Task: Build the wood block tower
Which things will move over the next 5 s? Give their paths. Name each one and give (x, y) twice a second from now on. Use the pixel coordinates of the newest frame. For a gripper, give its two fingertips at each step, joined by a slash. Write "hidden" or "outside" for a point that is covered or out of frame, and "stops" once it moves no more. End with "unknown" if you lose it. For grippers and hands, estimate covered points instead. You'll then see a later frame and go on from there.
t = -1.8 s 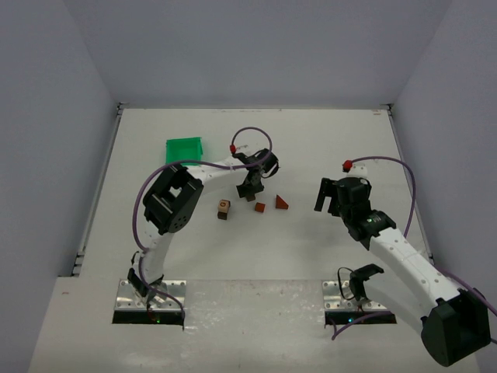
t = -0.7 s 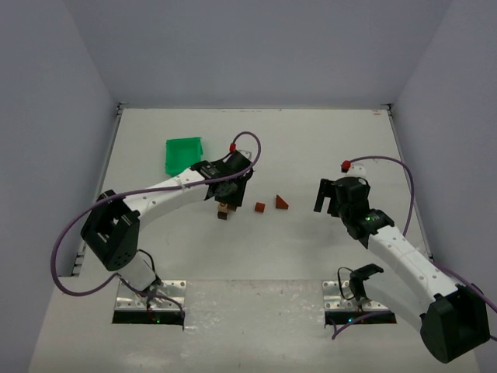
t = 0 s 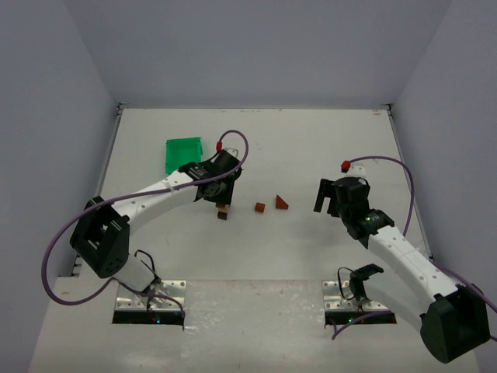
robot's left gripper: (220, 198)/(226, 200) (221, 200)/(227, 201) (220, 202)/(226, 203) (220, 203)/(226, 205) (220, 203)/(226, 205) (219, 203)/(227, 205) (212, 197)/(235, 203) (244, 179)/(270, 189) (254, 198)/(275, 207) (256, 206)/(269, 212) (258, 210)/(264, 212)

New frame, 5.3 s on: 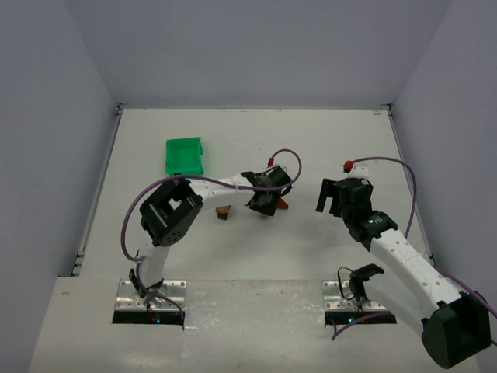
small reddish wood cylinder: hidden (275, 190) (274, 213) (273, 216) (272, 216) (272, 216) (271, 216) (271, 217) (270, 217) (269, 212) (262, 203)
robot's left gripper: (263, 209)/(269, 212) (273, 195)/(277, 196) (271, 218)/(273, 220) (270, 221)/(272, 222) (270, 221)/(272, 222) (270, 221)/(272, 223) (269, 221)/(271, 223) (269, 221)/(271, 223) (268, 224)/(269, 225) (262, 209)/(273, 217) (183, 153)/(210, 146)
robot's right gripper: (321, 198)/(348, 203) (294, 215)/(312, 197) (282, 232)/(286, 205) (270, 230)/(270, 213) (268, 224)/(268, 212) (268, 225)/(268, 211) (269, 227)/(269, 210) (268, 225)/(268, 211) (266, 224)/(266, 216) (266, 219)/(267, 211) (259, 206)/(261, 200)

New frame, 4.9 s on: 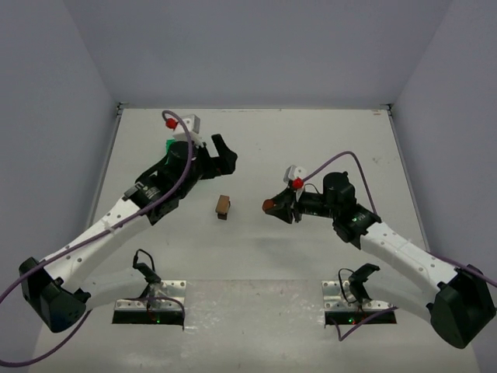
small reddish wood cylinder: (268, 205) (236, 197) (219, 198) stops
robot's left gripper: (208, 157)/(235, 155) (161, 171)/(186, 159) (158, 177)/(181, 162) (159, 177)/(183, 163) (160, 176)/(184, 162) (160, 176)/(184, 162) (161, 176)/(185, 162) (162, 176)/(186, 162) stops
robot's right gripper: (265, 210)/(268, 204) (235, 202)/(238, 196) (217, 202)/(221, 197) (218, 200)/(222, 195) (219, 202)/(223, 197) stops

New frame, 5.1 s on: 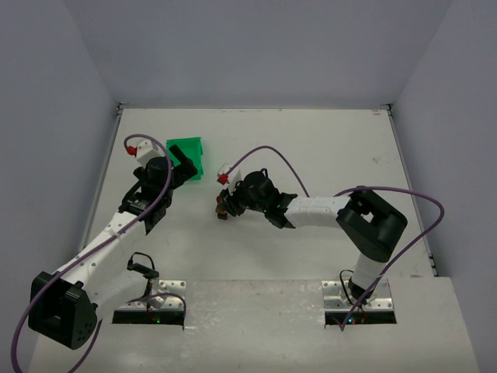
reddish triangular wood block: hidden hidden hidden hidden hidden (281, 203) hidden hidden hidden hidden (269, 200)
robot's left gripper: (165, 174)/(190, 162) (166, 174)/(190, 162) (166, 174)/(191, 162) (167, 174)/(191, 162) (167, 174)/(191, 162) (168, 174)/(192, 162) (170, 174)/(194, 163) (170, 174)/(195, 164) (171, 175)/(195, 165) (172, 175)/(196, 165) (204, 169)/(225, 169)
robot's right gripper: (219, 204)/(223, 199) (219, 204)/(223, 199) (219, 204)/(223, 198) (217, 207)/(226, 196) (220, 201)/(238, 180) (277, 204)/(305, 202) (277, 211)/(303, 209) (269, 208)/(288, 200) (276, 209)/(286, 204) (278, 211)/(281, 209) (267, 206)/(270, 204)

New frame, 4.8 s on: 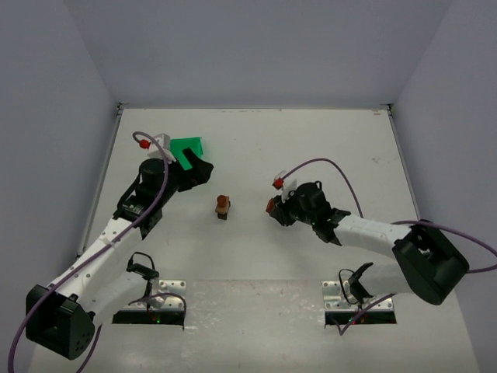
reddish triangular wood block: (271, 207) (265, 189) (264, 187) (264, 188) (266, 189) (259, 187) (269, 234) (273, 241) (273, 241) (273, 241) hidden
robot's left gripper: (189, 171)/(212, 167) (243, 187)/(262, 194) (249, 186)/(265, 190) (260, 189)/(266, 190) (262, 189)/(267, 190) (253, 183)/(259, 184) (271, 237)/(276, 241) (274, 233)/(285, 241) (271, 234)/(281, 241) (274, 234)/(279, 237) (263, 203)/(269, 206)
robot's right gripper: (271, 212)/(274, 210) (263, 193)/(266, 191) (261, 194)/(264, 191) (261, 194)/(264, 192) (258, 201)/(272, 189) (287, 202)/(312, 195) (317, 202)/(345, 205) (321, 202)/(349, 206) stops

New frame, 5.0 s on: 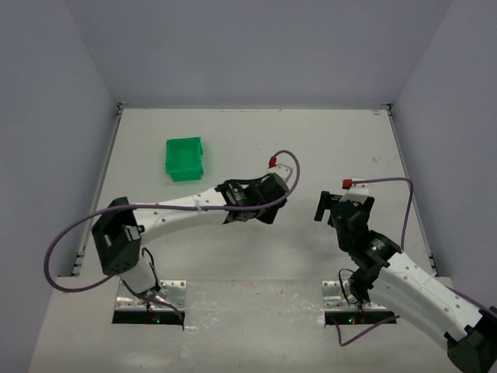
robot's left gripper: (266, 208)/(271, 212) (226, 181)/(233, 183) (222, 189)/(228, 192) (223, 186)/(229, 189) (221, 190)/(227, 192) (220, 192)/(226, 194) stops

